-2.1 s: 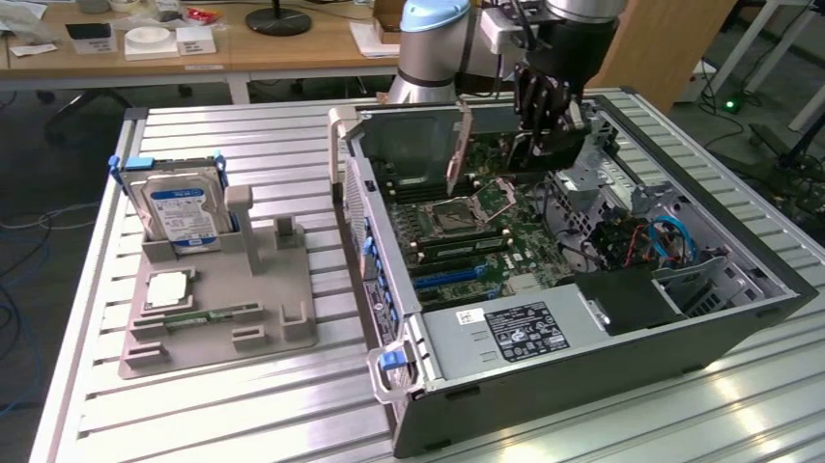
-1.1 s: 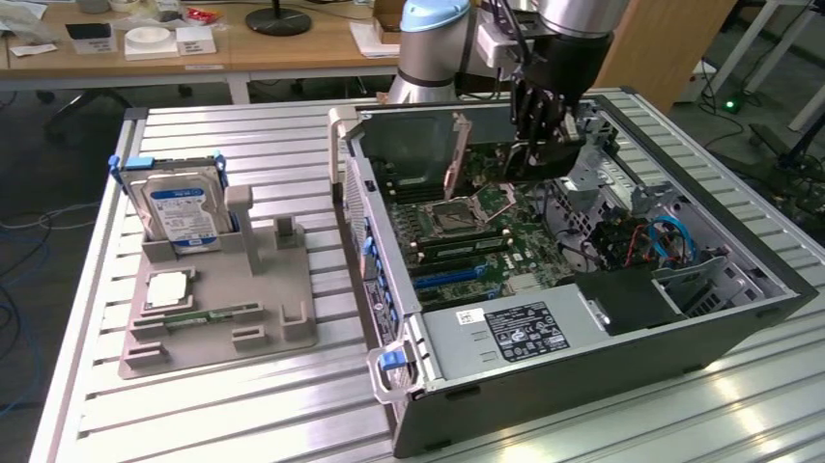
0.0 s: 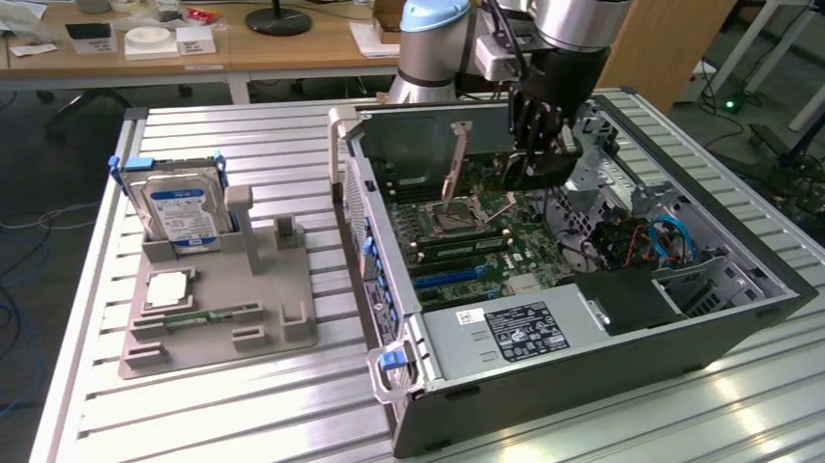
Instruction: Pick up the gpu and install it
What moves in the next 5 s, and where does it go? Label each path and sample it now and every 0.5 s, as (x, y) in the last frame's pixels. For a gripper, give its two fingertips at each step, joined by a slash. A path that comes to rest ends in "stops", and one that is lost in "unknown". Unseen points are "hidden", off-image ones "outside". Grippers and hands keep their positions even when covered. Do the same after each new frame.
graphics card with metal bracket: (511, 171) (505, 176) (502, 180) (500, 184) (496, 191) (491, 197) (487, 204) (482, 211) (478, 218) (474, 225) (470, 229)
gripper: (517, 176)/(522, 186) (510, 179)/(516, 189) (509, 182)/(515, 192) (509, 185)/(514, 196) (499, 190)/(505, 201) (499, 197)/(504, 208) (497, 203)/(503, 213) (488, 209)/(494, 220) (487, 216)/(493, 227) (479, 223)/(485, 234) (476, 229)/(481, 240)

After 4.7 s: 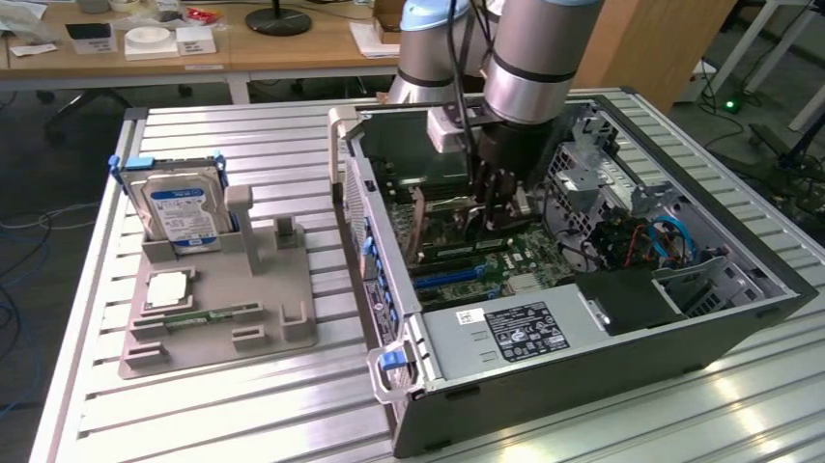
graphics card with metal bracket: (473, 226) (469, 231) (464, 235) (460, 239) (458, 243) (457, 246) (455, 250) (451, 252) stops
gripper: (479, 225)/(484, 236) (473, 231)/(479, 242) (471, 235)/(476, 246) (468, 239)/(473, 250) (466, 243)/(472, 254) (464, 247)/(469, 258) (462, 250)/(467, 261) (460, 253)/(465, 264) stops

